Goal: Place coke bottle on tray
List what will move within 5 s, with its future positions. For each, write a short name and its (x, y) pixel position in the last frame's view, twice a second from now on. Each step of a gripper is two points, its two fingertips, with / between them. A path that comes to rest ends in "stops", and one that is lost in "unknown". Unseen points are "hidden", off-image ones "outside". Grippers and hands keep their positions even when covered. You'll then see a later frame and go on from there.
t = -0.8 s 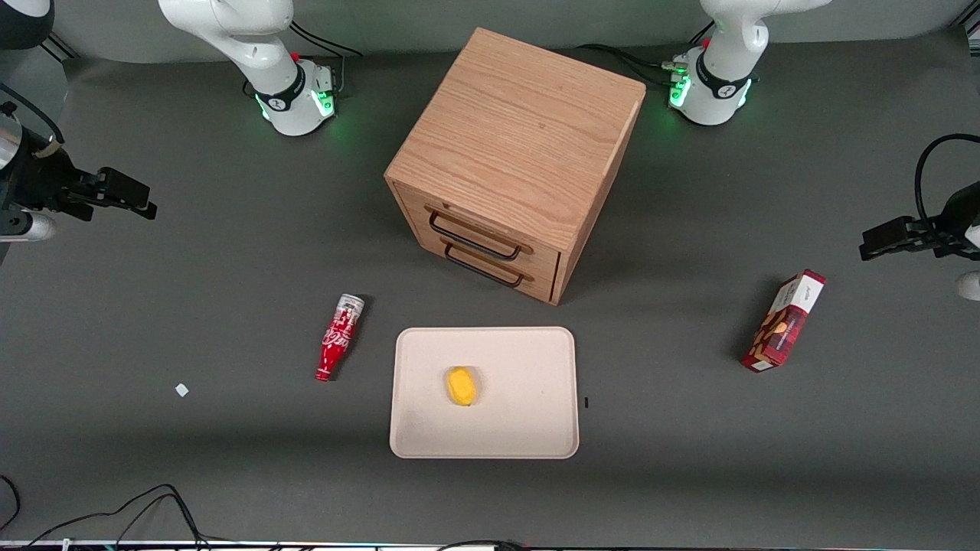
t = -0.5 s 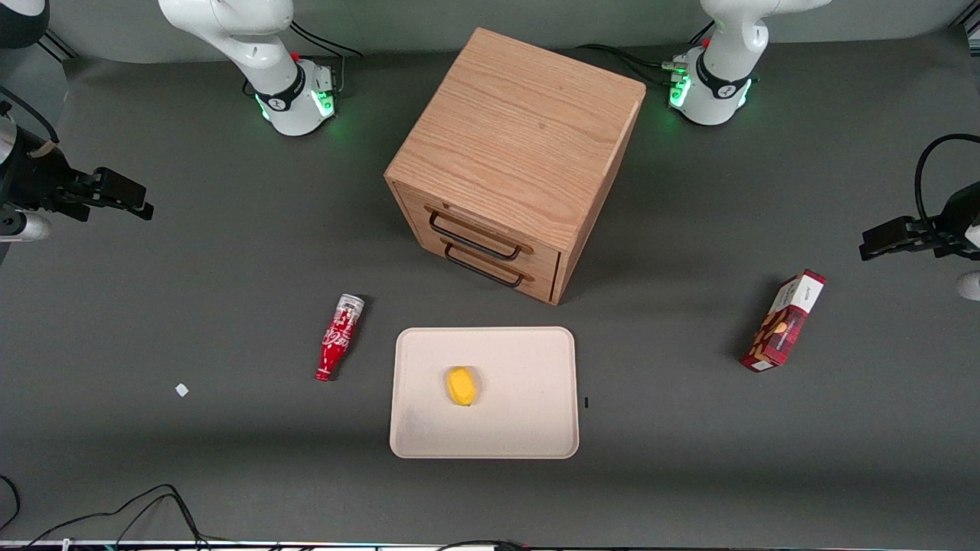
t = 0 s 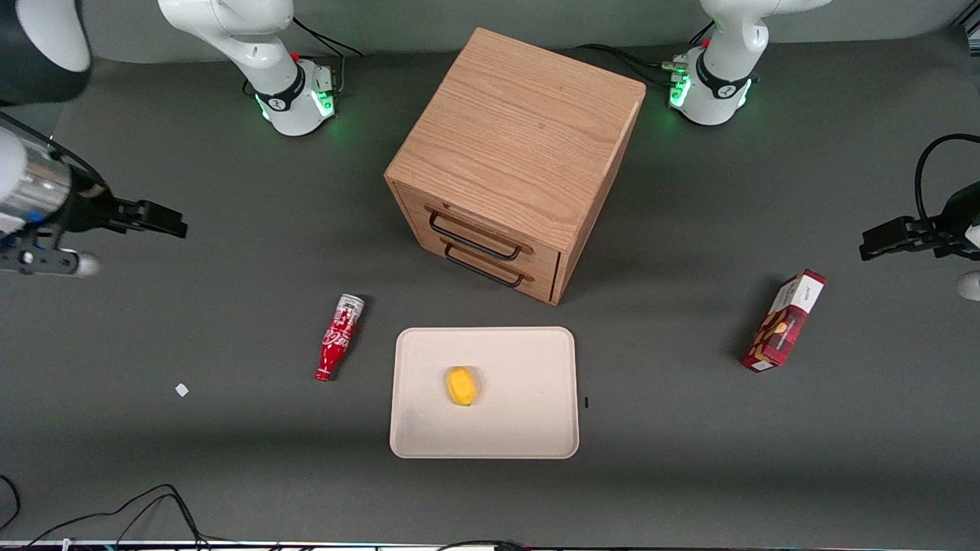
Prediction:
red coke bottle: (340, 335) (340, 335) (340, 335) (340, 335) (340, 335) (340, 335) (340, 335) (340, 336) (339, 336) (317, 323) (260, 291)
gripper: (131, 228)/(185, 233) (223, 275)/(271, 288) (265, 305)/(308, 319) (299, 318)/(337, 334) (308, 323)/(345, 340) (315, 328)/(351, 345) (322, 328)/(356, 345) (325, 330)/(354, 343) (330, 332)/(350, 342) (313, 324)/(334, 335) (235, 273)/(262, 284)

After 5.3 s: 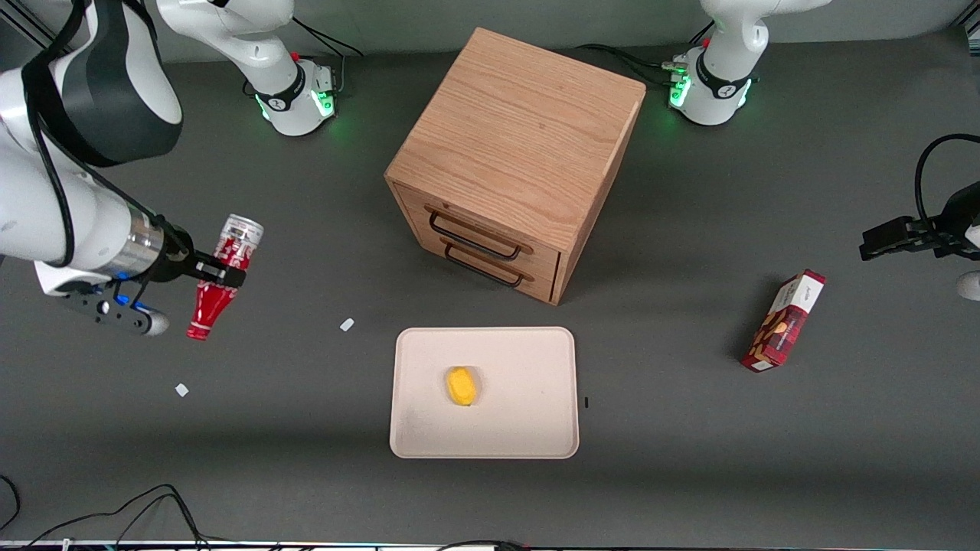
red coke bottle: (224, 275) (313, 343) (374, 389) (403, 398) (412, 398) stops
gripper: (213, 269)/(242, 280) (299, 337)/(326, 345) (360, 386)/(386, 389) (392, 396)/(417, 396) (399, 396)/(423, 395) (399, 394)/(423, 394) (388, 396)/(430, 395) (388, 396)/(430, 396) (360, 392)/(405, 394) (268, 331)/(317, 336) (200, 278)/(252, 283)

